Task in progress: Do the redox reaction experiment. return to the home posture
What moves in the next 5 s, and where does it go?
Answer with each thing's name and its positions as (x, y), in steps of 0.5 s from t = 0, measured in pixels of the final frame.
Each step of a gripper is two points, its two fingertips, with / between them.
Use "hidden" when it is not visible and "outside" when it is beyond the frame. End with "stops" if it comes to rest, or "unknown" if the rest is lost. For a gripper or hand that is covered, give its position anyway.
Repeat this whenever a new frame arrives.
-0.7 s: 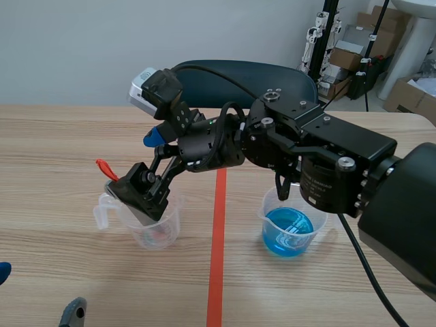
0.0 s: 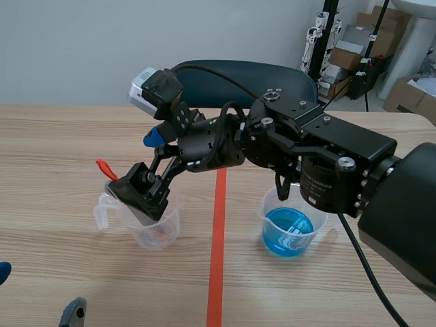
metal strip with red string: (131, 202) (132, 210) (132, 218) (132, 225) stops
robot's left gripper: (11, 275)/(75, 307) (11, 275)/(75, 307) outside/(26, 326) outside outside outside outside outside/(16, 216) outside/(24, 210) (6, 148)/(30, 238) (9, 151)/(34, 240)
robot's right gripper: (110, 181)/(146, 140) (112, 177)/(148, 136) (103, 129)/(140, 77) (205, 87)/(241, 43) (331, 84)/(382, 36) (342, 81)/(424, 29) (352, 88)/outside (352, 89)/outside (343, 153)/(428, 88) (342, 157)/(423, 87) (342, 157)/(423, 88)

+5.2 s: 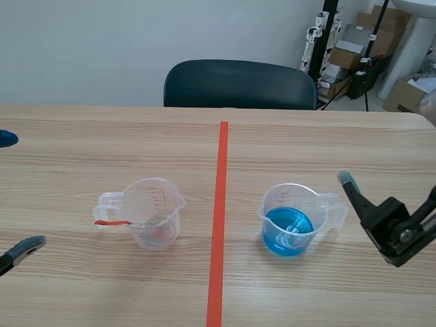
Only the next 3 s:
robot's right gripper: (347, 167)/(426, 100) (343, 156)/(426, 86) stops

